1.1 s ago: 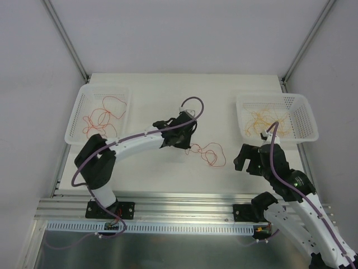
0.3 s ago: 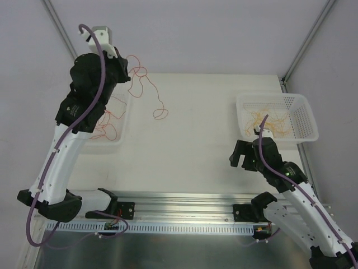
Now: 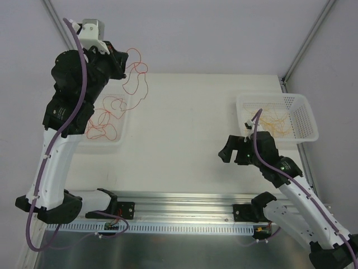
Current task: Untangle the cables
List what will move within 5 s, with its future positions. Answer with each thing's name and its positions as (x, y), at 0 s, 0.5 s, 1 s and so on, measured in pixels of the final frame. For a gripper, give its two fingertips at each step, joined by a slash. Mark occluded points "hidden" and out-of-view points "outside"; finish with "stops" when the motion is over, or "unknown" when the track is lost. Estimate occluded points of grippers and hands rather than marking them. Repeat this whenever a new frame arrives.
thin red cable: (134, 81) (161, 105) (162, 111) (165, 109) (147, 97) (116, 88) (117, 114) (121, 124) stops
robot's left gripper: (127, 53)/(128, 53) (152, 82)/(152, 82) (152, 84)/(153, 84) (120, 74)/(121, 73) (118, 53)/(118, 53) (81, 29)/(82, 28) (90, 89)/(91, 88) (101, 104)/(120, 99) (139, 121)/(155, 118) (142, 127)/(151, 122) (136, 132)/(144, 126)
robot's right gripper: (219, 154)/(237, 155) (182, 126)/(195, 121) (173, 122)/(173, 122) (203, 132)/(203, 132) (199, 133)/(212, 132) (205, 144)/(219, 141) (206, 148)/(220, 145) (209, 151)/(224, 149) (211, 156)/(227, 154) (214, 157)/(230, 155) (214, 159)/(231, 157)

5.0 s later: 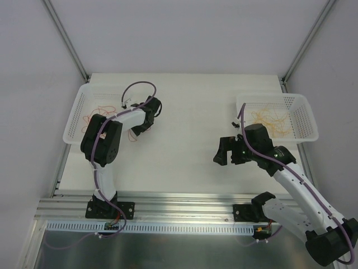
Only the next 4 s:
thin red cable: (120, 124) (121, 125) (126, 116) (104, 115) (105, 118) stops
robot's left gripper: (136, 132)/(144, 127) (143, 128)/(143, 128) (134, 84)/(135, 84) (87, 76)/(88, 75) (86, 104)/(106, 97) (71, 115)/(95, 106) (66, 154)/(92, 148) (75, 173)/(101, 170) (81, 180)/(104, 177)
robot's right gripper: (214, 159)/(231, 157) (214, 159)/(231, 157) (212, 156)/(229, 153) (211, 153)/(227, 151) (214, 153)/(231, 150) (245, 143)/(268, 142) (286, 156)/(312, 162) (300, 174)/(324, 184) (301, 177)/(323, 188)

